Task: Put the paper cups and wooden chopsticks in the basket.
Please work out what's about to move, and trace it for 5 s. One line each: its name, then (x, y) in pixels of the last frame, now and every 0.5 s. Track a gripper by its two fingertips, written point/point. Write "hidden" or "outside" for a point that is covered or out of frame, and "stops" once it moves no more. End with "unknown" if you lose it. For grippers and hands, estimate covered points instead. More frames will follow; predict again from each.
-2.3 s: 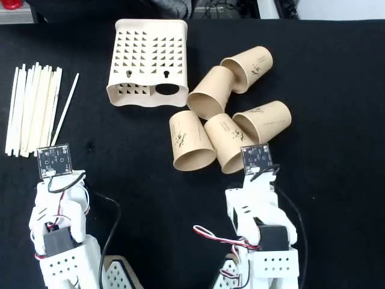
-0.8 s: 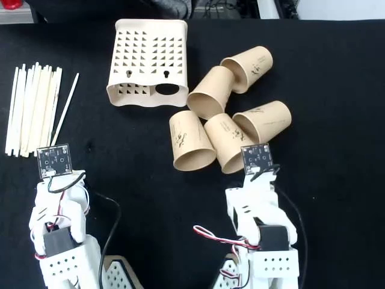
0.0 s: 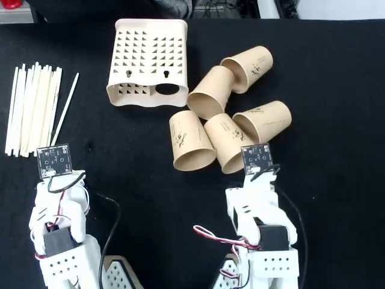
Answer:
right gripper: (247, 176)/(251, 175) (247, 176)/(251, 175) (247, 173)/(252, 172) (248, 158)/(253, 157) (242, 131)/(254, 123) (211, 114)/(233, 93) (180, 113)/(189, 87) (168, 96)/(175, 69) (164, 92)/(169, 72) (160, 88)/(164, 75) (163, 85)/(166, 75)

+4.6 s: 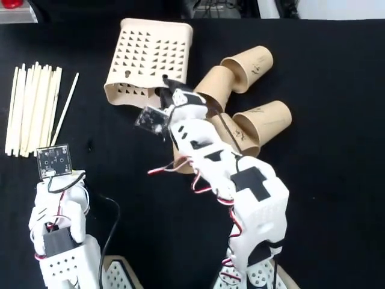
beige plastic basket: (149, 64) (150, 68) (144, 77) (126, 83) (114, 87) (113, 86) (116, 81) (118, 82) stops
brown paper cup: (192, 143) (192, 144) (192, 144) (192, 144) (196, 144) (200, 145) stops
right gripper: (159, 89)/(164, 77) (162, 85)/(165, 75) (154, 83)/(158, 76) (138, 77)/(142, 72) (127, 77)/(132, 73) (128, 85)/(135, 81) (136, 93)/(146, 90) (137, 96)/(150, 88) (160, 107)/(175, 95) (199, 133)/(213, 118) (213, 164)/(225, 144)

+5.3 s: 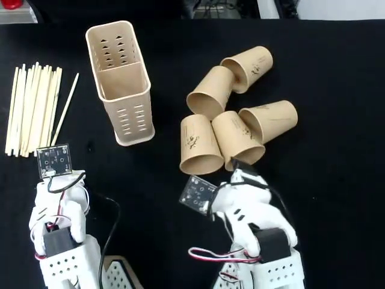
beige plastic basket: (120, 83) (120, 83) (120, 83) (118, 81) (117, 77) (117, 80) (119, 87) (120, 94) (122, 96) (123, 96) (126, 97)
right gripper: (221, 183)/(232, 159) (201, 170)/(212, 145) (172, 141)/(181, 112) (135, 112)/(137, 86) (128, 104)/(129, 88) (128, 104)/(128, 93) (129, 109)/(128, 99) (129, 115)/(129, 104) (119, 116)/(123, 95) (106, 109)/(119, 92) (114, 104)/(125, 95)

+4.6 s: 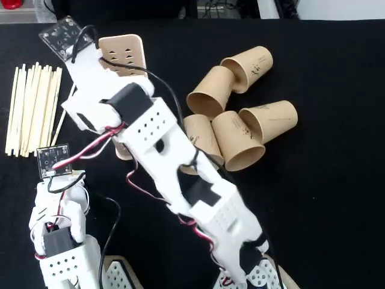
brown paper cup: (200, 145) (200, 145) (200, 145) (200, 145) (200, 145) (200, 145) (200, 145) (199, 146) (196, 149) (192, 151) (184, 142)
right gripper: (103, 107)/(119, 93) (117, 103)/(127, 95) (125, 104)/(129, 97) (132, 105)/(132, 98) (136, 105)/(137, 87) (176, 129)/(178, 100) (198, 149)/(204, 121) (210, 160)/(218, 136) (207, 157)/(214, 141) (203, 155)/(209, 146) (195, 142)/(200, 138)

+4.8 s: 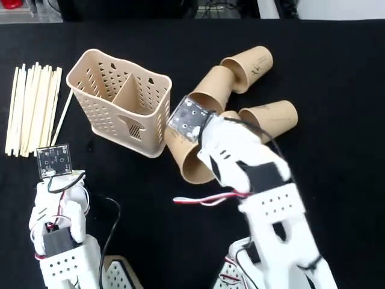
brown paper cup: (190, 153) (174, 126) (157, 100) (150, 88) (149, 80) (146, 84) (142, 90) (140, 94) stops
brown paper cup: (238, 140) hidden hidden (238, 140) (238, 140) (238, 140) (238, 140) (237, 140) (236, 141) (231, 148) (225, 166)
right gripper: (202, 153)/(206, 149) (185, 125)/(190, 121) (169, 97)/(174, 93) (160, 86)/(164, 82) (160, 80)/(165, 75) (178, 102)/(187, 89) (202, 130)/(213, 107) (220, 150)/(232, 122) (232, 155)/(241, 132) (236, 157)/(238, 146) (235, 160)/(239, 154)

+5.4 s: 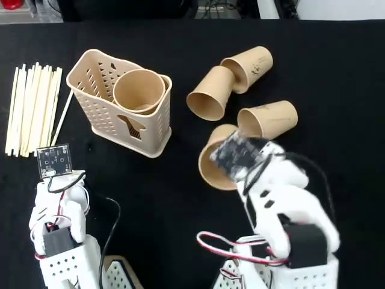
brown paper cup: (224, 157) (188, 127) (143, 96) (131, 81) (135, 87) (125, 87) (126, 87) (126, 87) (126, 87) (123, 84) (122, 74)
right gripper: (232, 151)/(237, 146) (203, 117)/(209, 112) (156, 86)/(162, 81) (142, 72)/(147, 67) (147, 75)/(153, 70) (151, 61)/(233, 0) (155, 75)/(248, 2) (154, 94)/(221, 14) (142, 88)/(174, 42) (129, 73)/(140, 62) (132, 62)/(138, 57)

